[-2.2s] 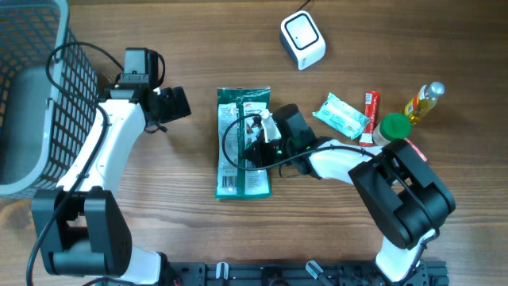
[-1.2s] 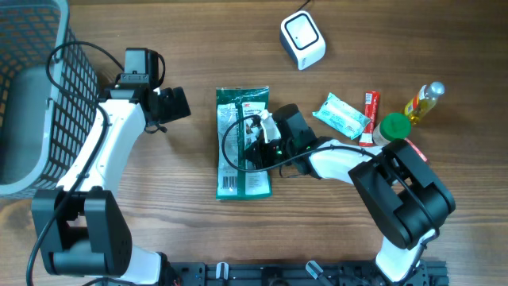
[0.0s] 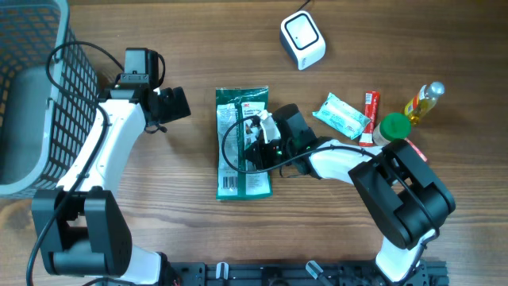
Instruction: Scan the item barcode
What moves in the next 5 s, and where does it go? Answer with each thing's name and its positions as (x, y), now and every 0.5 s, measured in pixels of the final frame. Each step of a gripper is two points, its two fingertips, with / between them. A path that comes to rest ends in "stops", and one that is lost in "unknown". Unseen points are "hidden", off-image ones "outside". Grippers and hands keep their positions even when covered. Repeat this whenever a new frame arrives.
green and white 3M packet: (244, 143) (249, 144) hidden (302, 21) (298, 27) (300, 30) (315, 77) (321, 126) (316, 139) stops
robot's right gripper: (245, 155)/(245, 155) (254, 116)/(254, 115) (283, 11)/(283, 10) (289, 6)/(289, 5) (279, 24)/(280, 23) (279, 26)/(279, 26) (317, 50)/(318, 50) (315, 138)/(317, 138) (314, 134)/(340, 133) (298, 107)/(336, 108) (297, 102)/(334, 103)

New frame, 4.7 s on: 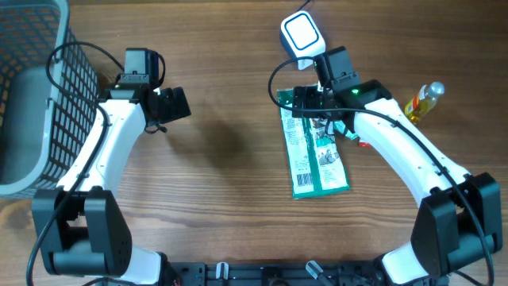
robot's right gripper: (297, 102)/(334, 103) (297, 102)/(334, 103) (297, 102)/(334, 103) (320, 75)/(364, 76) (406, 112)/(458, 114) (431, 131)/(487, 123) (402, 157)/(458, 140) (367, 145)/(411, 135) (354, 151)/(394, 145) stops

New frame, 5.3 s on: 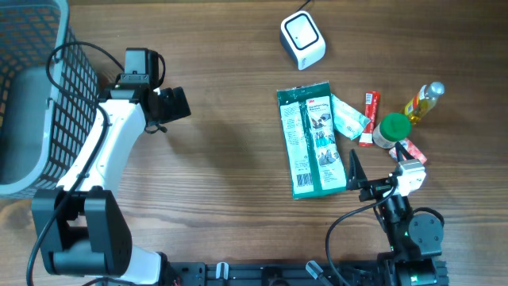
robot's left gripper: (146, 119)/(182, 107) (120, 98)/(162, 83) (104, 100)/(150, 84) (121, 124)/(165, 111) (105, 122)/(151, 115) (93, 141)/(143, 148) (131, 143)/(170, 142) (140, 152)/(179, 150) stops

